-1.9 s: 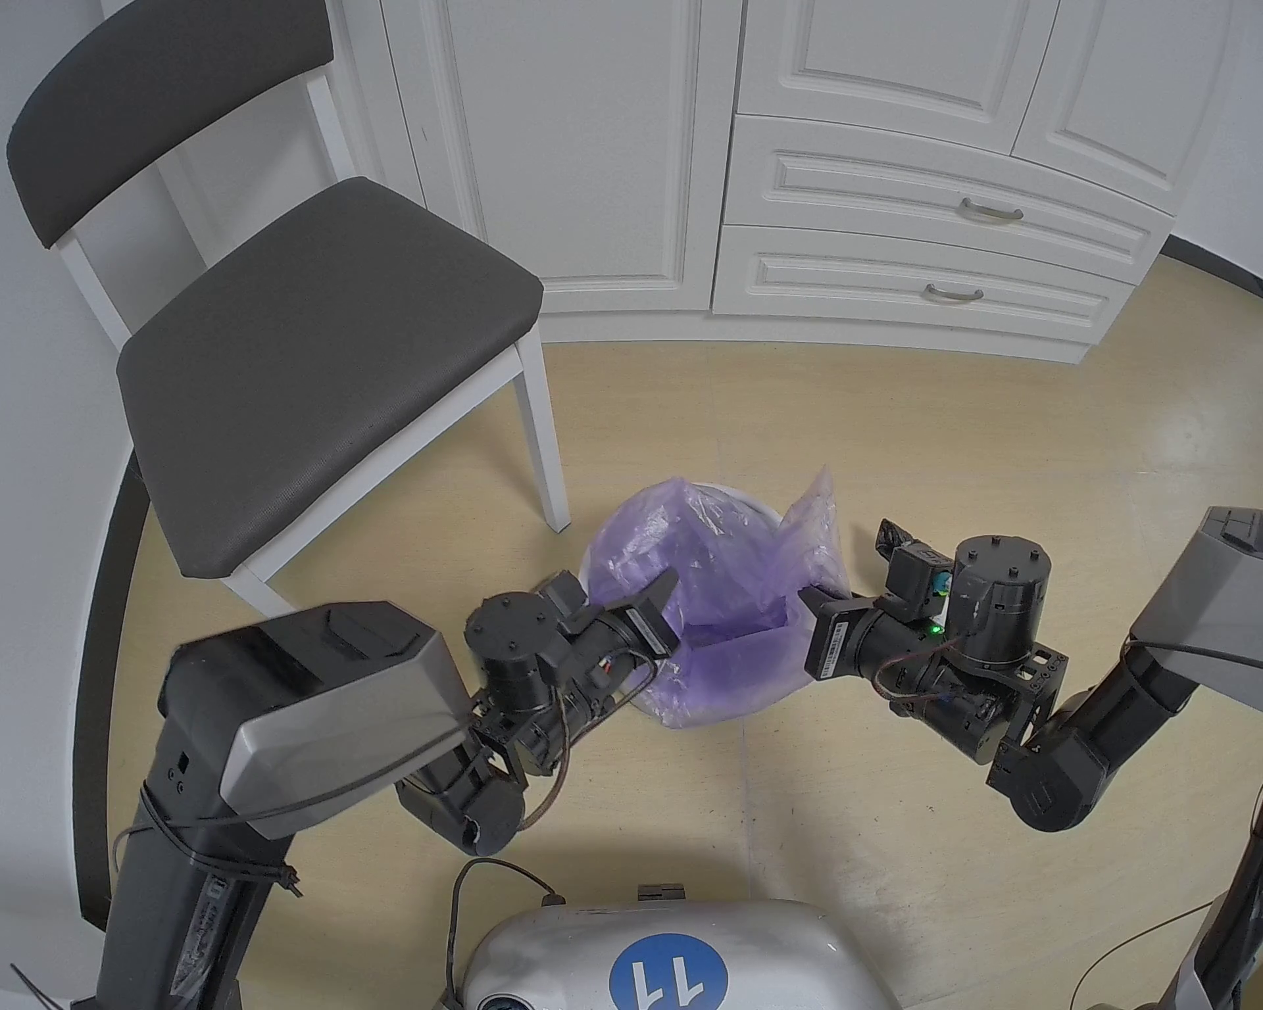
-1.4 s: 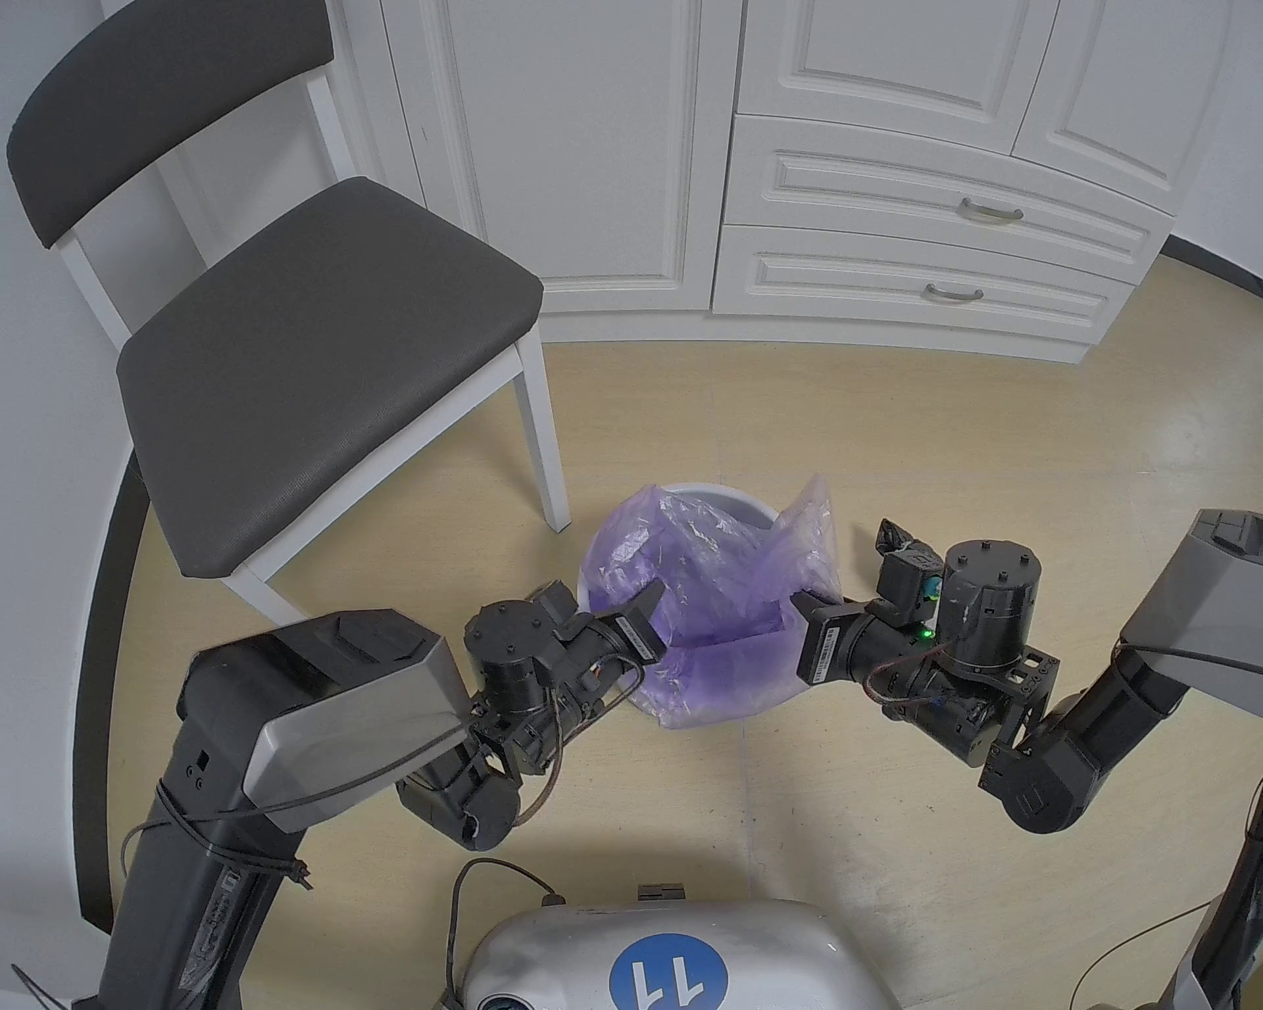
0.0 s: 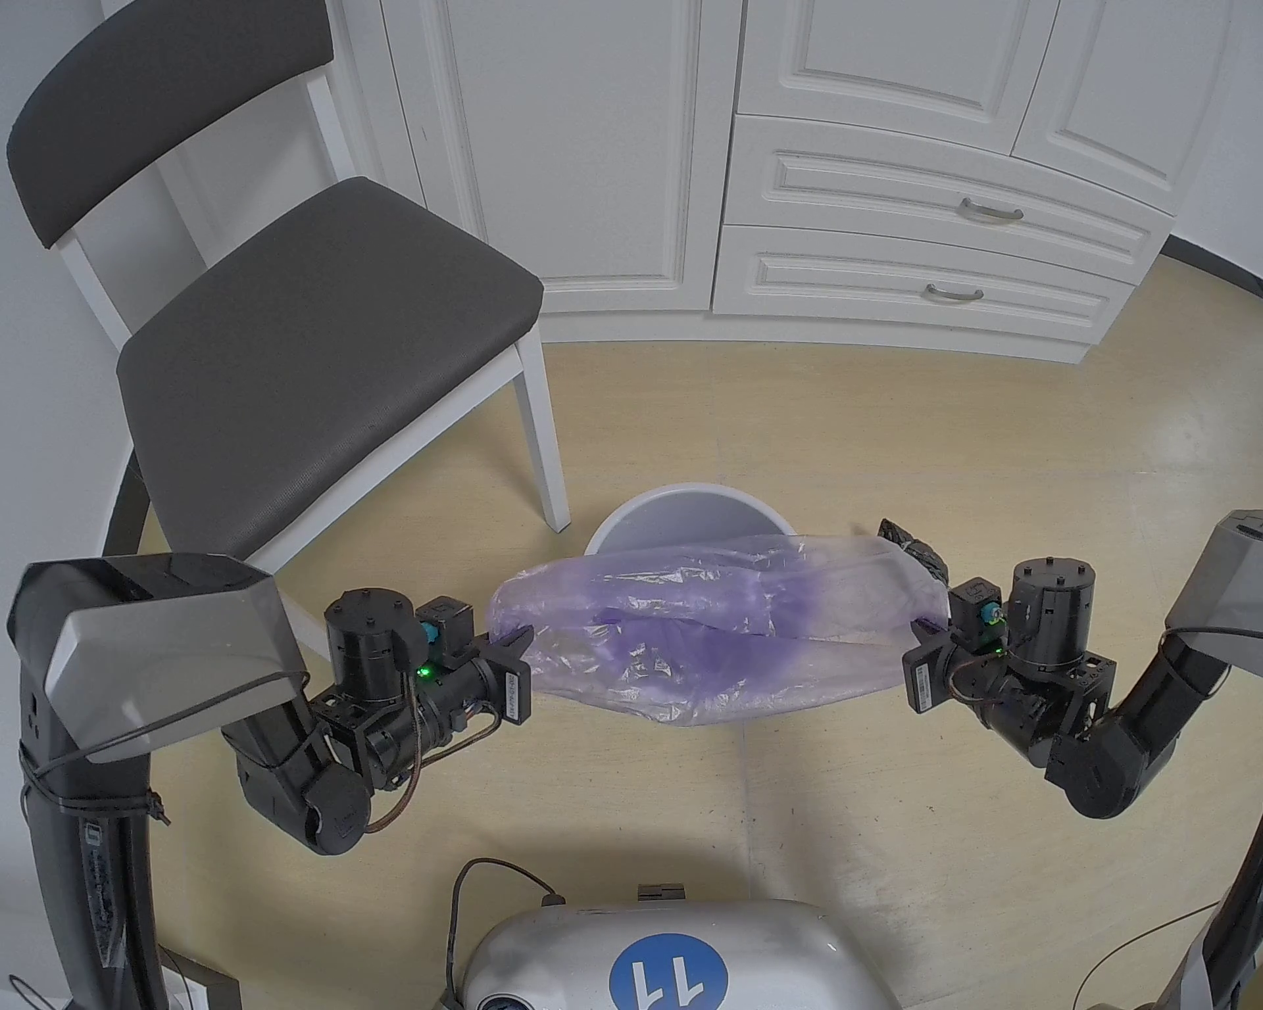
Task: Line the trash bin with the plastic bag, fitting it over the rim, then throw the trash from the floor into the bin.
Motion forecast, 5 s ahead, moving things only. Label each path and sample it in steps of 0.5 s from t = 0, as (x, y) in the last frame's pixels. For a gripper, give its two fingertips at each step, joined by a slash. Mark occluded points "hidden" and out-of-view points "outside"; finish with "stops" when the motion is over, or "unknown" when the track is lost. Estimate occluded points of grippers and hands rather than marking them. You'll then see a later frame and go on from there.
robot's left gripper: (526, 634)/(530, 635) (517, 643)/(522, 645) (521, 686)/(525, 689) (539, 646)/(544, 647) (561, 590)/(566, 590) (560, 600)/(565, 601) (559, 606)/(563, 607) (557, 613)/(562, 613) stops
robot's right gripper: (917, 622)/(921, 620) (929, 649)/(933, 646) (914, 694)/(918, 691) (876, 655)/(881, 653) (863, 652)/(868, 650) (871, 654)/(875, 652) (871, 663)/(876, 661) (872, 678)/(876, 676) (872, 688)/(876, 686) stops

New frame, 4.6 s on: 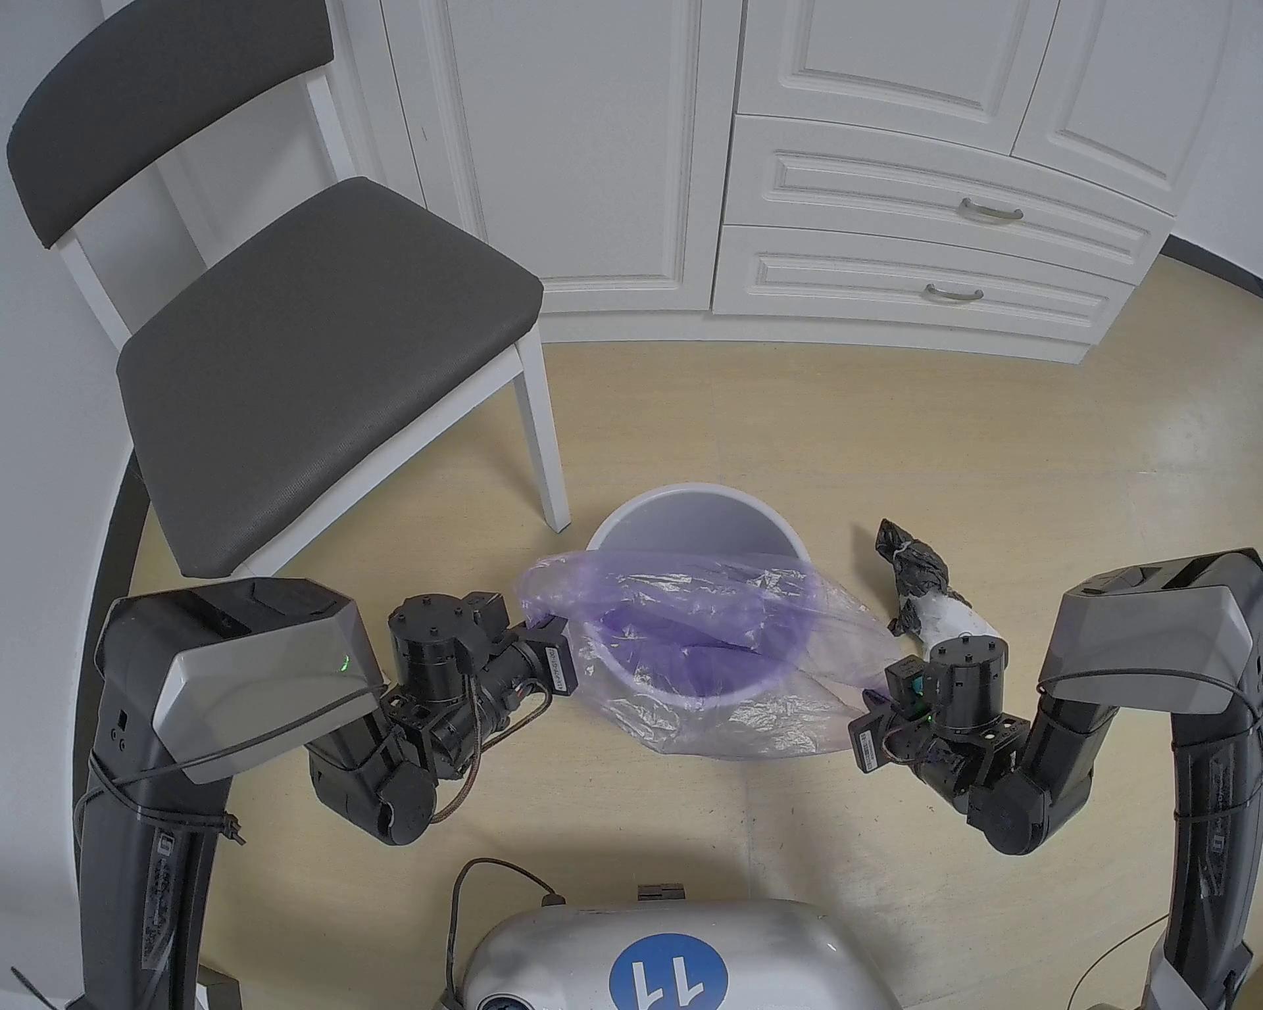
robot's left gripper: (559, 617)/(564, 618) (559, 616)/(564, 617) (559, 614)/(563, 614) (559, 614)/(564, 615) (560, 615)/(565, 616) (560, 615)/(565, 615) (561, 615)/(566, 616) (561, 615)/(566, 616) (565, 615)/(569, 616) (558, 617)/(574, 618) (519, 603)/(609, 611)
robot's right gripper: (869, 695)/(873, 692) (870, 694)/(874, 692) (833, 708)/(913, 667) (832, 706)/(907, 658) (853, 674)/(920, 626) (874, 658)/(940, 611) (876, 647)/(941, 620) (872, 601)/(951, 601) (843, 580)/(928, 573) (833, 601)/(920, 587) (834, 602)/(921, 589)

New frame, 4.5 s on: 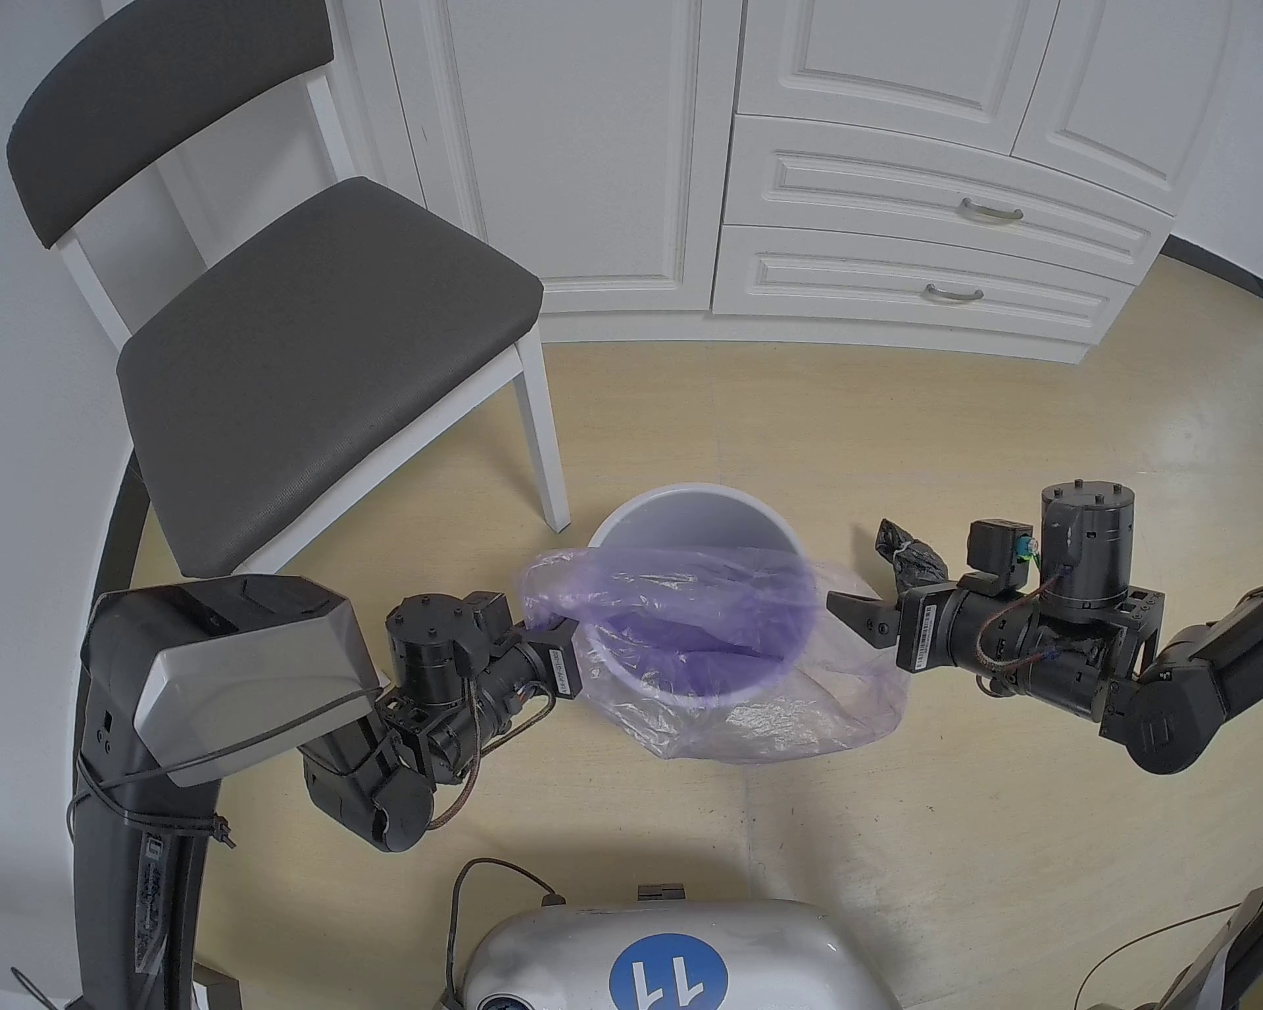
purple plastic bag: (718, 649) (717, 645) (715, 641) (714, 639) (714, 640) (714, 641) (715, 642) (716, 643) (714, 640) (712, 637) (714, 622)
robot's left gripper: (558, 617)/(574, 618) (519, 603)/(609, 611) (526, 600)/(624, 621) (531, 584)/(634, 609) (529, 562)/(638, 593) (509, 528)/(629, 567) (502, 507)/(629, 551) (500, 502)/(629, 546) (493, 504)/(620, 546) (482, 494)/(609, 534) (479, 489)/(606, 528)
robot's right gripper: (833, 601)/(920, 587) (834, 602)/(921, 589) (833, 605)/(920, 590) (834, 610)/(922, 594) (850, 596)/(938, 575) (858, 623)/(957, 583) (816, 626)/(918, 578) (740, 575)/(836, 514) (691, 613)/(776, 556) (679, 601)/(756, 562) (735, 514)/(739, 512)

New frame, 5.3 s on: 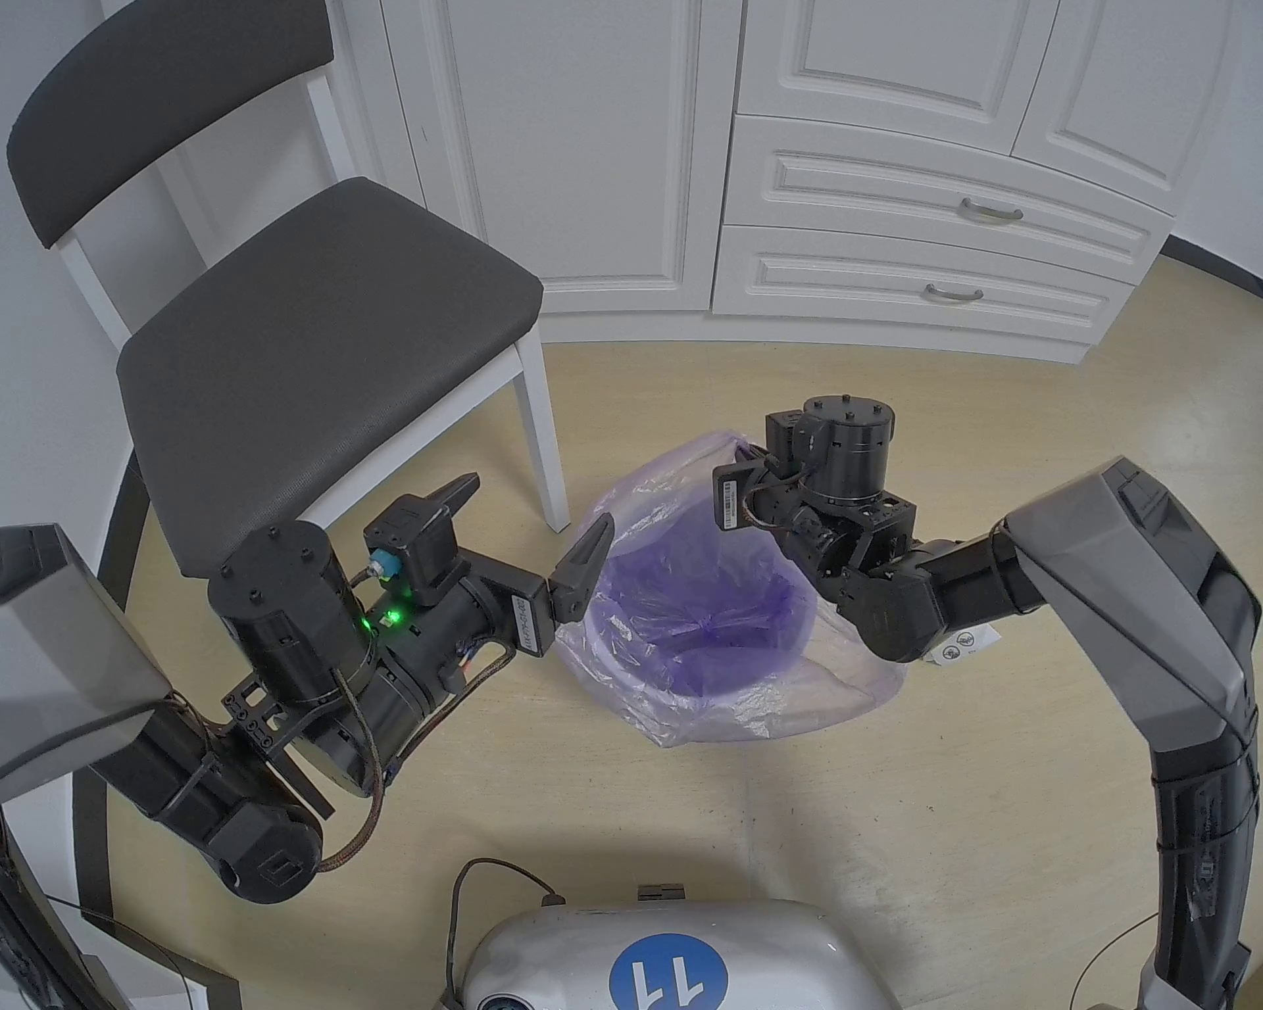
robot's left gripper: (479, 489)/(606, 528) (480, 488)/(607, 526) (480, 489)/(607, 527) (492, 494)/(620, 534) (526, 492)/(655, 525) (537, 512)/(665, 538) (517, 496)/(644, 518) (527, 515)/(655, 542) (562, 511)/(688, 534) (586, 510)/(707, 534) (576, 524)/(686, 547)
robot's right gripper: (739, 452)/(744, 451) (727, 401)/(733, 401) (682, 455)/(777, 442) (773, 499)/(878, 489) (822, 492)/(928, 497) (833, 504)/(942, 501) (845, 500)/(953, 492) (856, 506)/(963, 495) (841, 535)/(948, 520) (810, 552)/(916, 536) (789, 581)/(890, 565)

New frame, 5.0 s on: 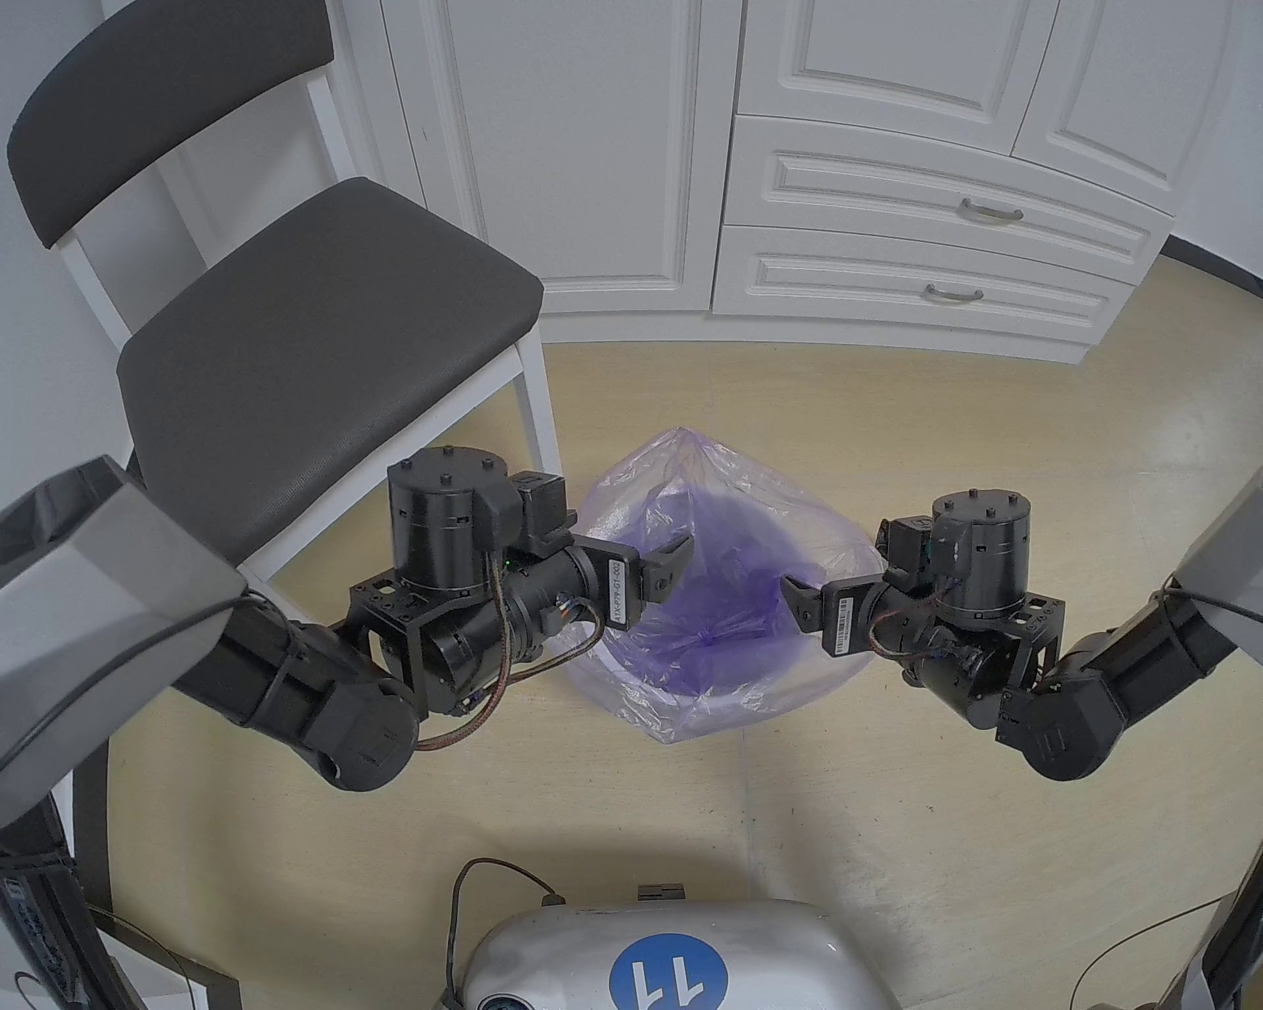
robot's left gripper: (576, 524)/(686, 547) (565, 518)/(663, 526) (540, 522)/(630, 521) (532, 514)/(621, 510) (519, 510)/(605, 502) (514, 499)/(598, 484) (513, 502)/(596, 486) (514, 508)/(598, 493) (539, 520)/(630, 511) (524, 538)/(613, 532) (492, 522)/(578, 511)
robot's right gripper: (789, 581)/(890, 565) (815, 564)/(909, 556) (839, 548)/(927, 549) (841, 542)/(928, 544) (837, 540)/(924, 545) (829, 528)/(913, 540) (828, 518)/(908, 538) (830, 504)/(906, 532) (821, 498)/(893, 533) stops

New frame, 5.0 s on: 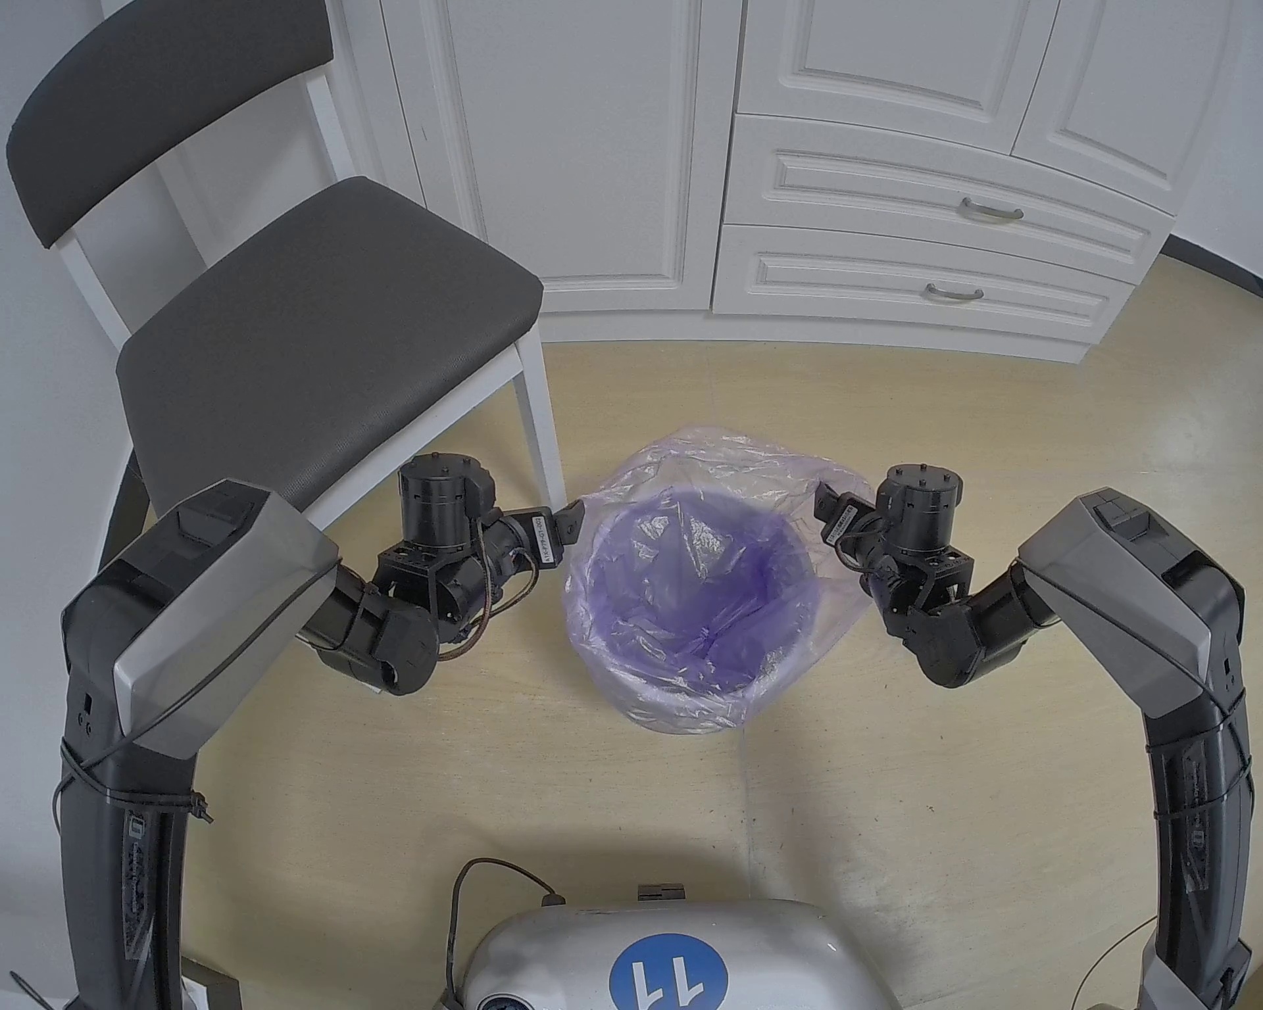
robot's left gripper: (492, 521)/(578, 511) (491, 520)/(577, 509) (502, 518)/(590, 508) (511, 510)/(602, 501) (520, 509)/(611, 499) (527, 508)/(619, 499) (532, 511)/(625, 503) (542, 514)/(637, 507) (539, 517)/(631, 509) (520, 520)/(606, 509) (507, 506)/(589, 490)
robot's right gripper: (825, 488)/(896, 525) (822, 485)/(895, 522) (808, 469)/(887, 507) (816, 459)/(898, 495) (829, 455)/(914, 488) (846, 456)/(931, 488) (847, 486)/(935, 511) (849, 487)/(939, 512) (837, 507)/(924, 532) (835, 524)/(918, 549) (838, 519)/(917, 547)

